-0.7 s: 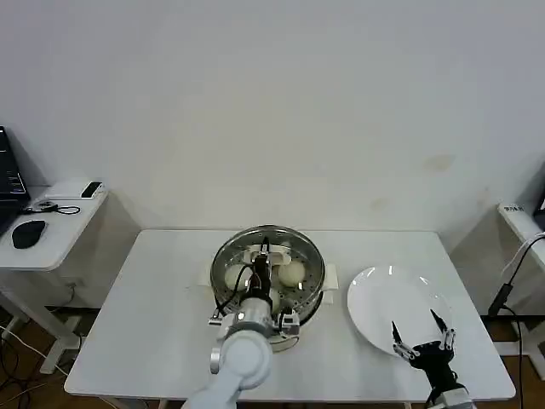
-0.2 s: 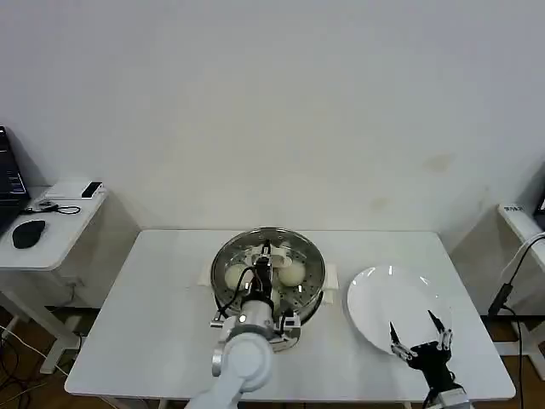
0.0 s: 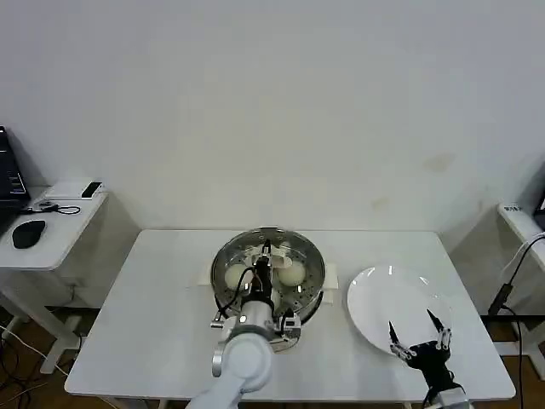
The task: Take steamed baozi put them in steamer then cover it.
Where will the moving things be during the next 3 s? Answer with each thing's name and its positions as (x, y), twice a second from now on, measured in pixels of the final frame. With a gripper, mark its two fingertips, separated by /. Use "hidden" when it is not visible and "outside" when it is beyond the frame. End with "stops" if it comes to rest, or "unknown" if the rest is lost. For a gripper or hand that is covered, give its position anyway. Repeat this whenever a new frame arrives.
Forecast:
robot's left gripper: (273, 233)/(275, 256) (272, 234)/(274, 256) (264, 240)/(268, 263) (221, 250)/(238, 271) (142, 279)/(179, 287) (121, 311)/(158, 312) (124, 328)/(160, 329)
robot's right gripper: (391, 317)/(423, 308) (390, 318)/(422, 308) (389, 318)/(420, 308) (383, 319)/(414, 310) (374, 321)/(404, 313) (374, 327)/(404, 319) (369, 327)/(399, 319)

